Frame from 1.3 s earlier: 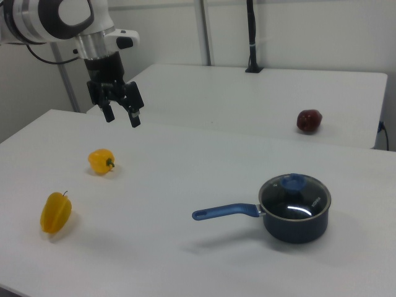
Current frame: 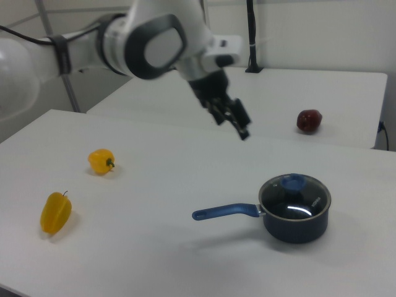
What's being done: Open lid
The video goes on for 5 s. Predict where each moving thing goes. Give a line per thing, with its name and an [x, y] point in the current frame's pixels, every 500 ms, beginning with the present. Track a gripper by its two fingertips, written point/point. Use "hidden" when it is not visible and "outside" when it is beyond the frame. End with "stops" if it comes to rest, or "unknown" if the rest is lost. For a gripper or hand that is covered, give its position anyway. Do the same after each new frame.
glass lid with blue knob: [295, 196] [295, 196] [295, 196] [295, 196] [292, 193] [285, 182] [279, 172] [241, 163] [188, 162] [167, 169] [168, 173]
gripper: [246, 137]/[224, 124] [308, 167]/[285, 147] [318, 187]/[295, 166] [307, 189]/[286, 169] [303, 190]/[287, 175] [301, 189]/[288, 176] [301, 173]/[287, 161] [245, 152]/[232, 142] [182, 156]/[170, 150] [173, 161]/[160, 156] [174, 165]/[160, 160]

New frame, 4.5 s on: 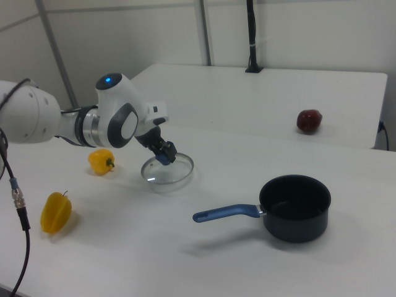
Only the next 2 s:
gripper: [173, 160]/[160, 155] [174, 165]/[160, 161] [174, 158]/[154, 152] [161, 141]/[138, 137] [150, 143]/[126, 137]

